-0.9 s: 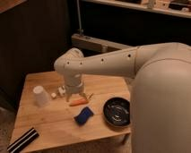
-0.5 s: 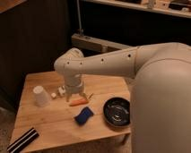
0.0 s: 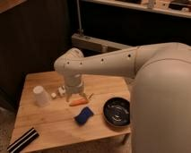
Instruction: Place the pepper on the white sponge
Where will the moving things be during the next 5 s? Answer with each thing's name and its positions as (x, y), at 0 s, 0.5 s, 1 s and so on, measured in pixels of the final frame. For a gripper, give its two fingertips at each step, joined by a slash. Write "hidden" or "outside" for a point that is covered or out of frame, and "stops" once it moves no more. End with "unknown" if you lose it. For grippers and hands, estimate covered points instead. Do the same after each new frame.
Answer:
robot's right gripper: (68, 99)/(86, 97) (68, 99)/(86, 97) (68, 99)/(86, 97) (69, 99)/(87, 97) (75, 99)/(90, 95) (77, 98)/(86, 90) (77, 98)/(85, 88) (78, 101)/(83, 88) (79, 102)/(83, 89) (81, 106)/(84, 93) (81, 106)/(84, 95)

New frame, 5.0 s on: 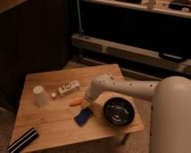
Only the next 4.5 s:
orange pepper: (79, 102) (77, 103) (75, 102) (75, 105) (78, 109) (81, 113) (78, 113) (78, 112) stops
blue sponge: (84, 117) (80, 113) stops
robot's right gripper: (81, 106)/(84, 95) (82, 101)/(82, 100) (81, 99)/(81, 98) (81, 103)/(82, 102) (87, 108)/(87, 106) (86, 110)/(86, 109) (84, 110)/(85, 109) (84, 109)/(84, 108) (83, 112)/(85, 105) (83, 116)/(87, 102)

